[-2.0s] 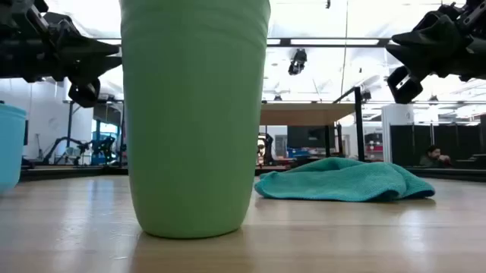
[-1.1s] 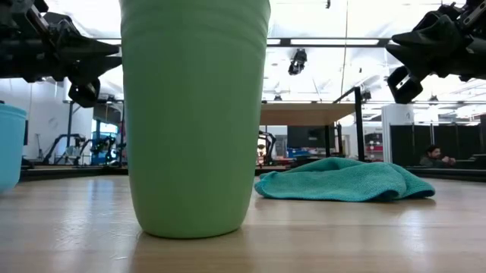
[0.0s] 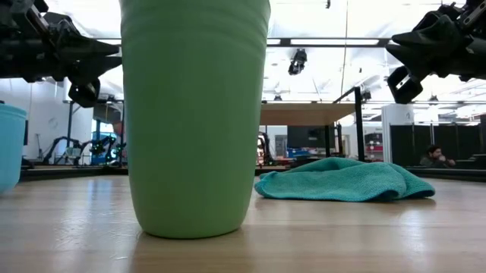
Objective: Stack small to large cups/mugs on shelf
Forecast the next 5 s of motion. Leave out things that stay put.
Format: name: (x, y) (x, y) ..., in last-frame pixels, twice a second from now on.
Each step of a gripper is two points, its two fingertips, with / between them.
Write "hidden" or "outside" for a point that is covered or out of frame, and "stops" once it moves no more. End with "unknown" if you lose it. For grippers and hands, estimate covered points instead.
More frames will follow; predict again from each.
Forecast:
robot's left gripper: (121, 53)/(118, 45) (121, 53)/(118, 45) (123, 55)/(121, 47) outside outside outside outside outside (233, 46)/(232, 42) (231, 77)/(229, 72) (231, 108)/(229, 104)
robot's right gripper: (395, 41)/(390, 47) (388, 44)/(384, 49) (362, 12)/(359, 15) (315, 2)/(314, 5) (309, 22)/(309, 25) (313, 7)/(313, 10) (313, 9)/(313, 12) (315, 19)/(315, 22) (319, 35)/(319, 38) (321, 43)/(321, 46) (321, 43)/(321, 45)

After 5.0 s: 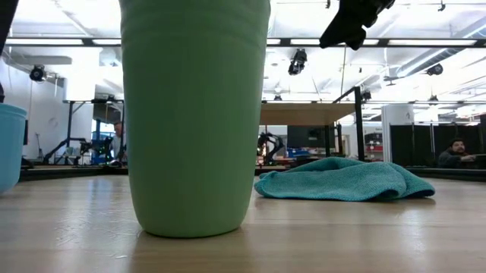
robot's left gripper: (231, 108)/(229, 104) (231, 116)/(230, 113) (231, 111)/(230, 108) (230, 111)/(228, 107) (227, 117)/(225, 113) (230, 119)/(228, 116) (226, 128)/(224, 125) (238, 111)/(238, 111) (236, 59)/(236, 59) (223, 35)/(223, 35) (200, 58)/(200, 58)

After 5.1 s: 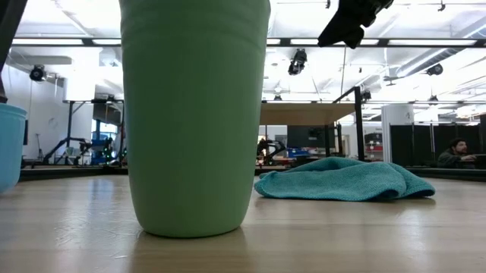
robot's left gripper: (200, 60)/(200, 60) (204, 62)/(204, 62) (207, 66)/(207, 66) (207, 66)/(207, 66) (205, 64)/(206, 62) (194, 16)/(196, 12) outside (79, 13)/(85, 8) outside outside/(4, 21) outside
robot's right gripper: (320, 41)/(319, 44) (320, 41)/(319, 44) (320, 41)/(319, 44) (320, 41)/(319, 44) (320, 41)/(319, 44) (320, 42)/(319, 44) (320, 42)/(319, 44) (320, 42)/(319, 44) (313, 34)/(312, 36) (315, 29)/(313, 31) (318, 33)/(316, 35)

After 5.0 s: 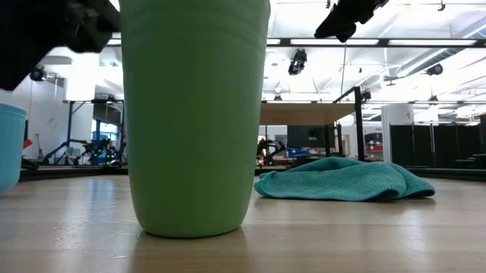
light blue cup: (6, 148) (1, 148) (1, 148) (1, 148) (4, 148) (39, 128) (134, 64) hidden (252, 56) (250, 64) (248, 71)
robot's left gripper: outside outside/(2, 66) outside outside outside (33, 70)/(33, 70) (188, 18)/(188, 18) (223, 14)/(223, 14) (243, 29)/(243, 29) (245, 38)/(245, 38) (246, 41)/(246, 41)
robot's right gripper: (318, 33)/(316, 35) (318, 32)/(316, 35) (317, 32)/(316, 35) (317, 32)/(315, 35) (317, 32)/(315, 35) (317, 32)/(315, 35) (312, 27)/(311, 29) stops

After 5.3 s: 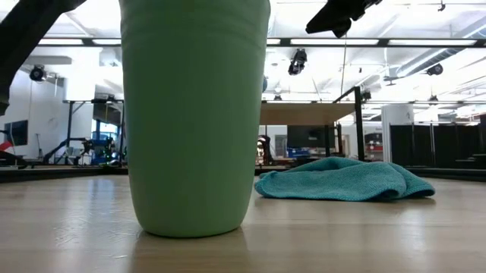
light blue cup: (247, 76) (250, 81) (251, 82) (251, 83) (255, 82) (262, 80) hidden hidden hidden hidden hidden
robot's left gripper: (244, 46)/(244, 46) (248, 52)/(248, 52) (248, 52)/(248, 52) (248, 55)/(248, 55) (253, 53)/(253, 53) (252, 53)/(255, 50) (254, 51)/(257, 48) (254, 51)/(257, 48) (248, 32)/(250, 29) outside outside
robot's right gripper: (308, 27)/(307, 30) (308, 27)/(307, 30) (308, 27)/(307, 30) (308, 27)/(307, 30) (309, 28)/(307, 30) (291, 41)/(291, 43) (274, 79)/(275, 80) (262, 81)/(262, 81) (290, 72)/(290, 73) outside/(316, 1) outside

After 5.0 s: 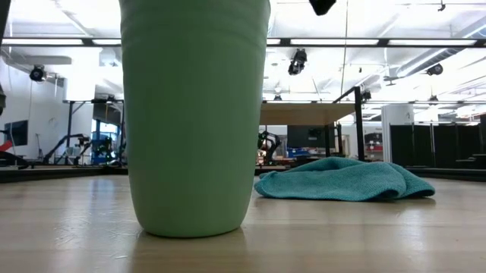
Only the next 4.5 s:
tall green cup: (194, 111) (194, 111) (194, 111) (194, 111) (194, 111) (194, 111) (194, 111) (194, 111) (194, 111) (207, 108)
robot's right gripper: outside outside outside outside outside outside outside/(267, 2) outside/(269, 5) (297, 5)/(262, 20) (307, 32)/(290, 39)

